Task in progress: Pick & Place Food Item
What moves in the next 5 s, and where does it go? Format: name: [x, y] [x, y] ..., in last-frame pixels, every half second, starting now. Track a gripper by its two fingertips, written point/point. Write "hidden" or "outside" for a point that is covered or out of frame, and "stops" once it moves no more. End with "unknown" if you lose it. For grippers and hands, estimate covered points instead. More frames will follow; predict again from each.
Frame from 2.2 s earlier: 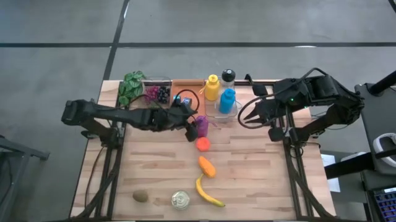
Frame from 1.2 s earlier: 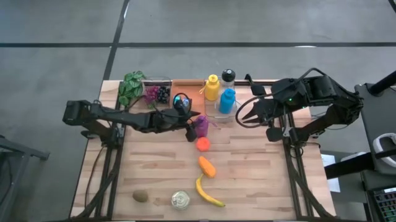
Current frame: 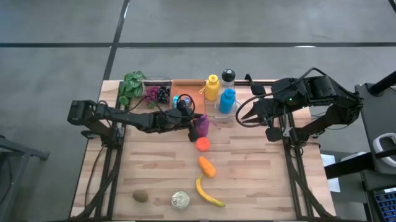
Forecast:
purple bottle: [203, 126] [204, 125] [209, 111] [213, 102] [214, 102] [214, 104] stops
robot's left gripper: [203, 117]/[204, 119] [206, 115]/[207, 118] [210, 99]/[211, 101] [213, 85]/[214, 87] [218, 90]/[219, 92] [219, 93]/[220, 95] [218, 92]/[221, 96] [218, 90]/[222, 96] [212, 86]/[215, 92] [201, 115]/[202, 121] [193, 152]/[194, 158]

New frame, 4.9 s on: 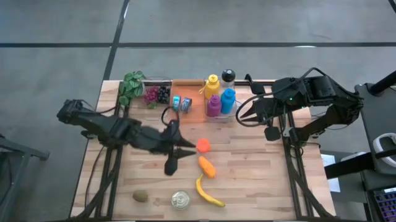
robot's left gripper: [196, 147]/[196, 153] [179, 173]/[179, 175] [152, 207]/[152, 207] [138, 217]/[138, 217] [138, 200]/[138, 200] [151, 183]/[151, 184] [161, 171]/[161, 171] [156, 172]/[156, 172] [144, 170]/[144, 170] [146, 172]/[147, 172] [147, 173]/[148, 173]
robot's right gripper: [242, 121]/[241, 119] [242, 133]/[242, 131] [234, 138]/[233, 136] [233, 138]/[233, 136] [234, 138]/[233, 136] [234, 138]/[233, 136] [233, 138]/[233, 136] [233, 138]/[232, 136] [234, 139]/[233, 137] [239, 144]/[238, 142] [239, 144]/[238, 142]

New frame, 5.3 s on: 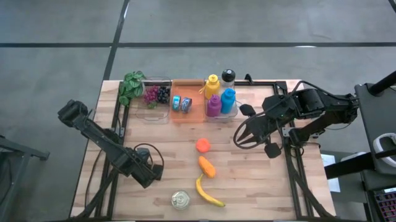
robot's left gripper: [148, 173]/[149, 173] [147, 171]/[148, 172] [146, 170]/[150, 170] [145, 169]/[154, 168] [147, 169]/[156, 168] [146, 169]/[156, 168] [145, 168]/[155, 167] [144, 168]/[155, 167] [149, 161]/[158, 163] stops

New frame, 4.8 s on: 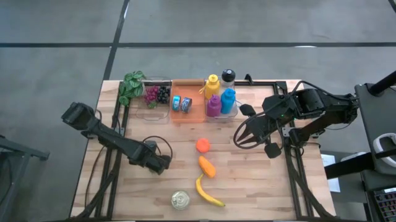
brown kiwi: [152, 167] hidden hidden hidden hidden hidden [145, 91] [150, 91] [153, 91] stops
robot's left gripper: [151, 162]/[159, 163] [151, 162]/[158, 163] [152, 163]/[158, 164] [150, 152]/[156, 153] [152, 130]/[158, 131] [151, 107]/[157, 107] [150, 89]/[156, 88] [152, 88]/[158, 88] [152, 89]/[158, 89] [149, 88]/[160, 88] [148, 77]/[160, 78]
robot's right gripper: [239, 144]/[238, 142] [239, 144]/[238, 142] [239, 144]/[238, 142] [239, 144]/[238, 142] [239, 144]/[238, 142] [237, 140]/[236, 138] [232, 120]/[232, 118] stops

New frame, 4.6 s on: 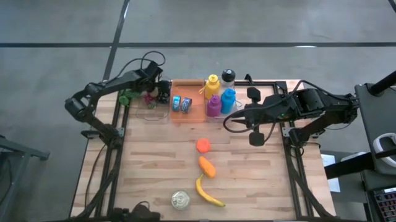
robot's left gripper: [149, 87]/[160, 88] [150, 77]/[161, 79] [170, 102]/[179, 109] [173, 127]/[180, 138] [173, 131]/[179, 144] [173, 133]/[178, 146] [173, 133]/[178, 146] [173, 133]/[178, 146] [174, 138]/[178, 152] stops
robot's right gripper: [232, 120]/[232, 118] [232, 120]/[232, 118] [232, 120]/[232, 118] [231, 121]/[231, 119] [225, 130]/[225, 124] [217, 145]/[218, 133] [216, 151]/[217, 135] [215, 152]/[217, 136] [216, 156]/[218, 140] [216, 154]/[219, 138] [208, 152]/[213, 137]

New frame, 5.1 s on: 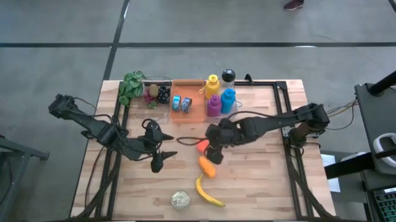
robot's right gripper: [207, 149]/[213, 136] [205, 146]/[213, 135] [206, 146]/[214, 135] [206, 146]/[214, 135] [205, 146]/[213, 135] [201, 152]/[206, 139] [201, 152]/[205, 139] [197, 153]/[200, 139] [199, 152]/[202, 138] stops

